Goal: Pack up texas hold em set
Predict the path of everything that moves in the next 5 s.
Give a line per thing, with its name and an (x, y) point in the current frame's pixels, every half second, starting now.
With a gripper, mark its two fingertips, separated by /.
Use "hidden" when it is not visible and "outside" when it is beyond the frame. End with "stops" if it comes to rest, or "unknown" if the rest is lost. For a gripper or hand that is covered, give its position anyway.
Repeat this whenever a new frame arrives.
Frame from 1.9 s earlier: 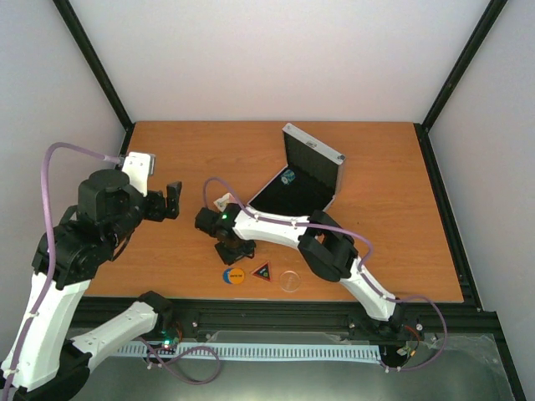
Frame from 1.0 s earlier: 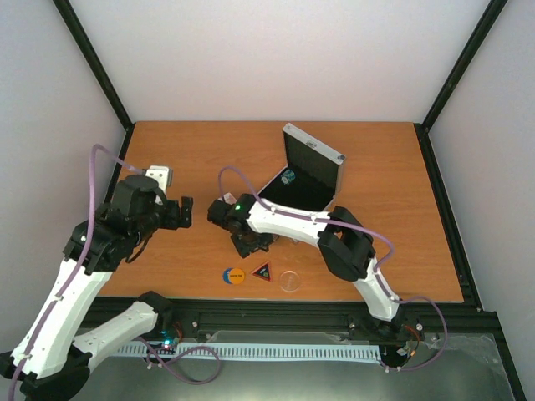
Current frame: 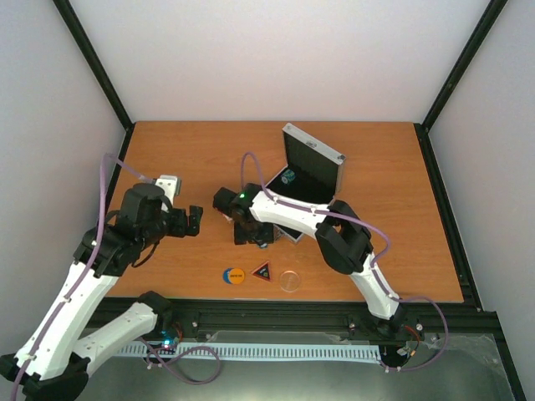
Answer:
robot's right gripper: (246, 242)/(266, 242) (246, 244)/(264, 247) (255, 240)/(273, 244) (255, 238)/(270, 242) (254, 242)/(270, 245) (257, 245)/(270, 248) (259, 248)/(270, 249) (259, 249)/(278, 248) (255, 245)/(273, 245) (255, 241)/(273, 242) (257, 242)/(269, 243)

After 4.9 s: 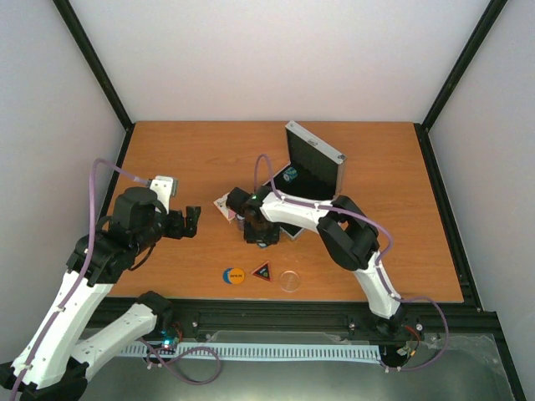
blue and white poker chip: (262, 242) (263, 245) (262, 255) stops
robot's right gripper: (257, 242)/(269, 242) (257, 244)/(269, 244) (254, 258)/(268, 255) (254, 263)/(272, 258) (255, 261)/(270, 257) (260, 257)/(267, 255) (257, 256)/(273, 251) (252, 251)/(268, 245) (251, 255)/(267, 249) (253, 259)/(268, 254) (256, 259)/(267, 255)

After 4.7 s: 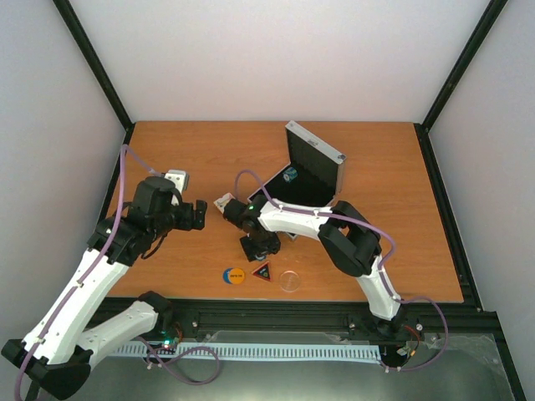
robot's right gripper: (253, 259)/(268, 254) (257, 258)/(267, 254) (258, 257)/(271, 252) (248, 256)/(276, 246) (247, 256)/(272, 246) (250, 260)/(272, 251) (250, 260)/(267, 252) (253, 259)/(264, 254) (255, 258)/(266, 254) (261, 256)/(271, 251) (254, 262)/(274, 251)

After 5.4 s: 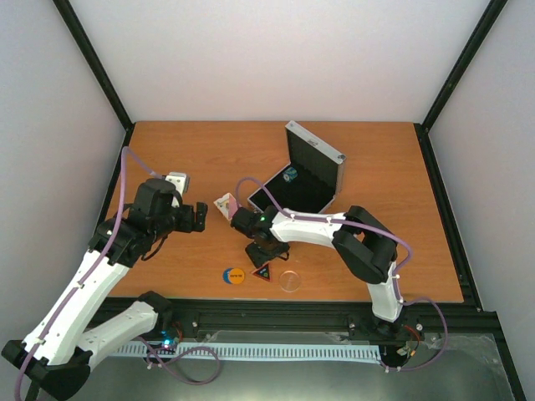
robot's right gripper: (258, 261)/(276, 251) (260, 256)/(269, 250) (261, 254)/(270, 248) (258, 254)/(272, 244) (259, 255)/(273, 245) (261, 254)/(271, 248) (262, 250)/(271, 244) (254, 257)/(280, 242) (252, 260)/(276, 246) (258, 260)/(273, 251) (258, 262)/(268, 256)

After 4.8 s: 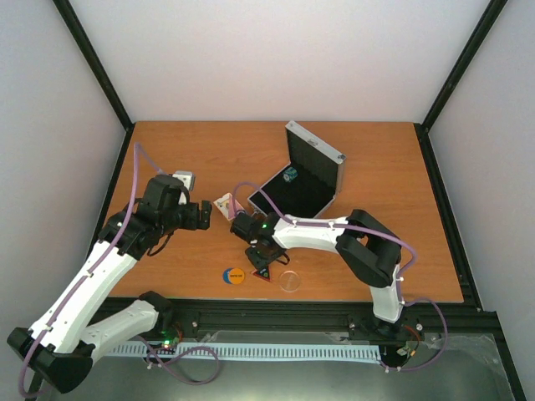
robot's right gripper: (257, 263)/(268, 256) (260, 259)/(268, 254) (255, 259)/(269, 249) (254, 261)/(268, 252) (258, 259)/(264, 255) (258, 260)/(270, 253) (251, 263)/(263, 255) (250, 265)/(262, 257) (249, 267)/(261, 258) stops

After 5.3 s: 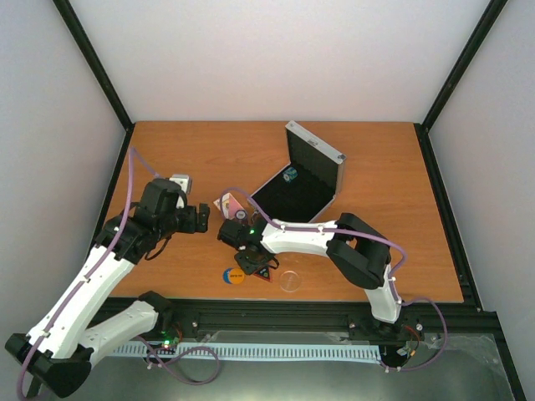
robot's left gripper: (175, 207)/(209, 210) (176, 207)/(210, 210) (177, 206)/(211, 209) (178, 206)/(212, 210) (178, 206)/(212, 210) (178, 206)/(212, 210) (178, 206)/(212, 209) (182, 197)/(216, 200) (176, 183)/(211, 183) (170, 183)/(206, 182) (170, 183)/(206, 182)
robot's right gripper: (249, 266)/(259, 259) (250, 259)/(263, 250) (242, 265)/(260, 253) (248, 264)/(266, 253) (247, 266)/(261, 257) (252, 264)/(258, 260) (251, 263)/(264, 254) (246, 244)/(273, 229) (242, 213)/(270, 201) (232, 219)/(256, 208) (230, 222)/(251, 212)

